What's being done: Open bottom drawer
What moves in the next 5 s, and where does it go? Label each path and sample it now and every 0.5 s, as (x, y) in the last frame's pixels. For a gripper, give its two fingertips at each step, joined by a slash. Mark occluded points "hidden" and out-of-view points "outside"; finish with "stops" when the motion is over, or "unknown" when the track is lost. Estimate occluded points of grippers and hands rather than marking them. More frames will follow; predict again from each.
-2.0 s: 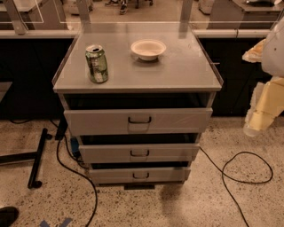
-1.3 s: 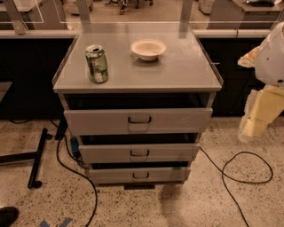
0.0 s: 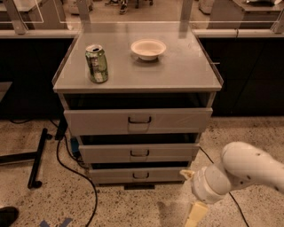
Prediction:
robot gripper with yellow fingers: (187, 225)/(181, 172) (183, 225)/(179, 174) (183, 225)/(182, 173) (172, 213)/(182, 174) (161, 201)/(182, 175) (155, 200)/(177, 183) (154, 204)/(177, 187) (148, 198)/(170, 184) (144, 188)/(160, 178) (143, 179)/(153, 174) (145, 173)/(150, 173)

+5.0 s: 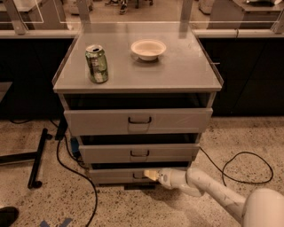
robot gripper with yellow fingers: (145, 173)/(150, 173) (145, 170)/(150, 172) (145, 168)/(150, 171) (146, 166)/(150, 170) (147, 165)/(150, 168) (149, 165)/(152, 168) (151, 165)/(153, 168) (151, 165)/(153, 168) (152, 166)/(154, 168) (154, 169)/(155, 167) (157, 172)/(157, 168)

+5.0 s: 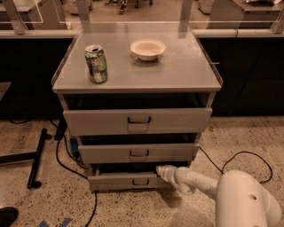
grey drawer with black handle: (140, 176) (140, 177) (140, 177) (140, 178) (140, 179) (141, 181) (141, 182) (141, 184) stops
robot gripper with yellow fingers: (157, 172)/(157, 168) (158, 173)/(158, 170) (158, 173)/(159, 171) (158, 175)/(159, 172) (158, 177)/(159, 174) (160, 180)/(161, 176) (161, 182)/(162, 179) (161, 185)/(163, 182) (161, 187)/(162, 184) stops

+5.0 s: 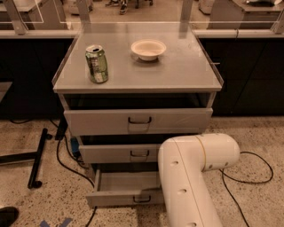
grey drawer with black handle: (141, 186) (141, 186) (141, 186) (141, 187) (141, 187) (141, 188) (141, 188) (140, 189) (141, 192) (142, 194) (142, 195)
robot gripper with yellow fingers: (162, 188)/(164, 185) (163, 188)/(164, 185) (163, 188)/(165, 185) (164, 189)/(165, 186) (164, 189)/(166, 186) (165, 190)/(166, 187) (165, 191)/(166, 188) (166, 192)/(167, 189) (174, 196)/(174, 193) (182, 201)/(182, 195) (181, 204)/(182, 192)

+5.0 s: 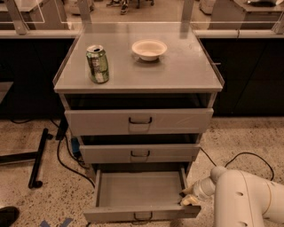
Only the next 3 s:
robot gripper with yellow fingers: (181, 204)/(182, 192) (180, 206)/(183, 191) (180, 210)/(184, 188) (181, 214)/(186, 184) (189, 213)/(197, 182) (200, 213)/(213, 179) (213, 214)/(226, 176)

